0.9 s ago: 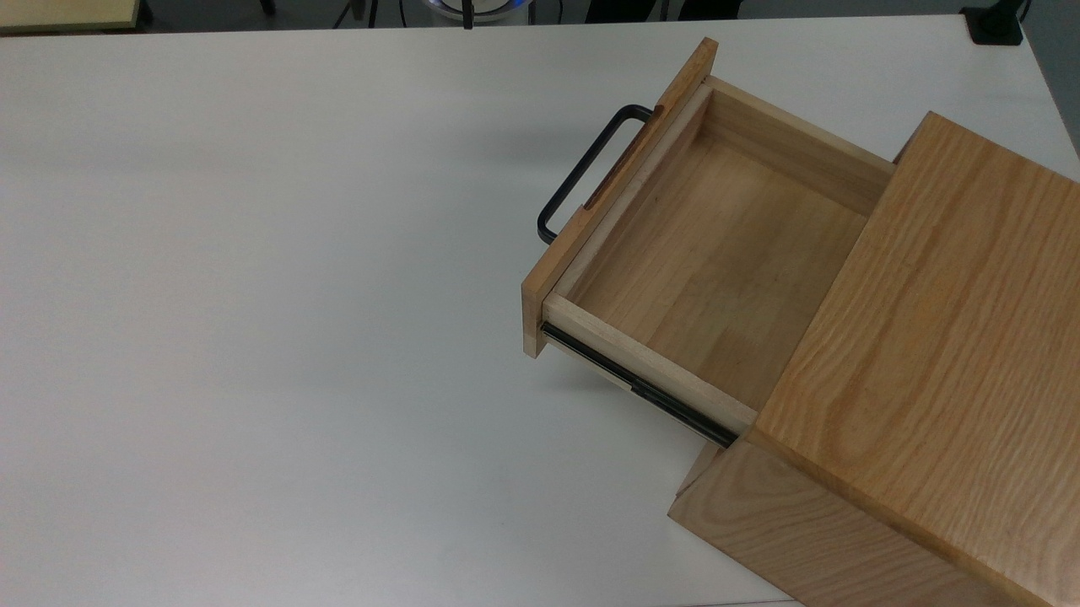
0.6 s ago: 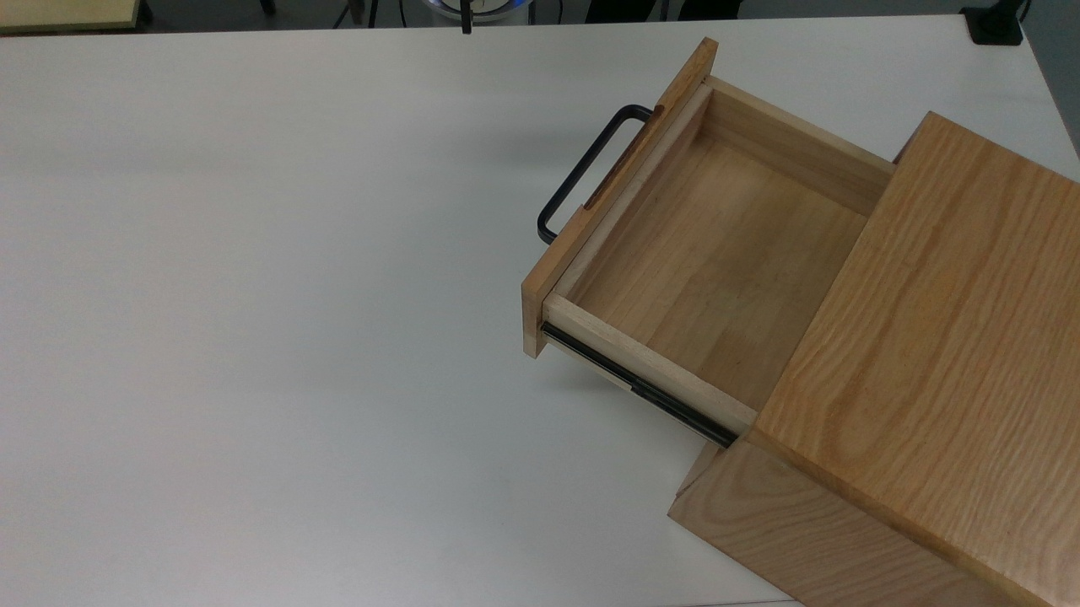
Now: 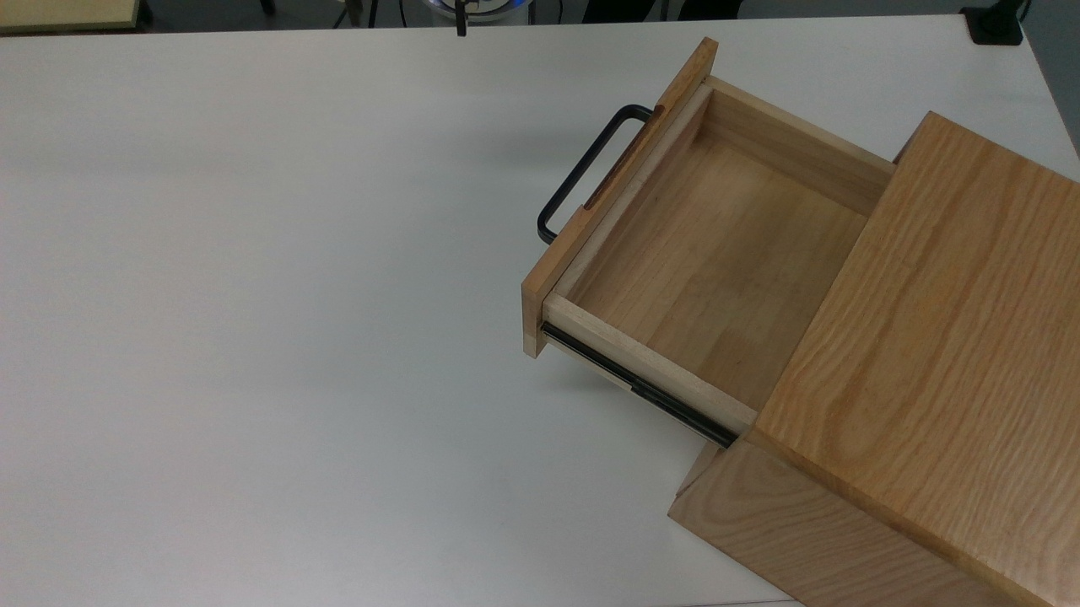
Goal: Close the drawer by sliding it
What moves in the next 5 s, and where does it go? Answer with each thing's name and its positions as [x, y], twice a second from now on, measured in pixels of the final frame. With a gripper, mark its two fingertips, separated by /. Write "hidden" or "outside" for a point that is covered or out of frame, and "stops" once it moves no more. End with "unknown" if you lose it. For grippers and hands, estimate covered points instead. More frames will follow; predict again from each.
wooden drawer with black handle: [719, 251] [719, 251] [719, 251] [719, 251] [734, 260] [793, 293] [871, 336] [928, 368] stops
gripper: [365, 26]/[459, 34] [400, 48]/[431, 50] [431, 89]/[434, 88] [479, 138]/[482, 137] [562, 171]/[563, 171] [636, 217]/[637, 216] [731, 262]/[732, 261] [781, 283]/[782, 282] [785, 290]/[786, 289] [718, 260]/[719, 260] [522, 166]/[523, 166]

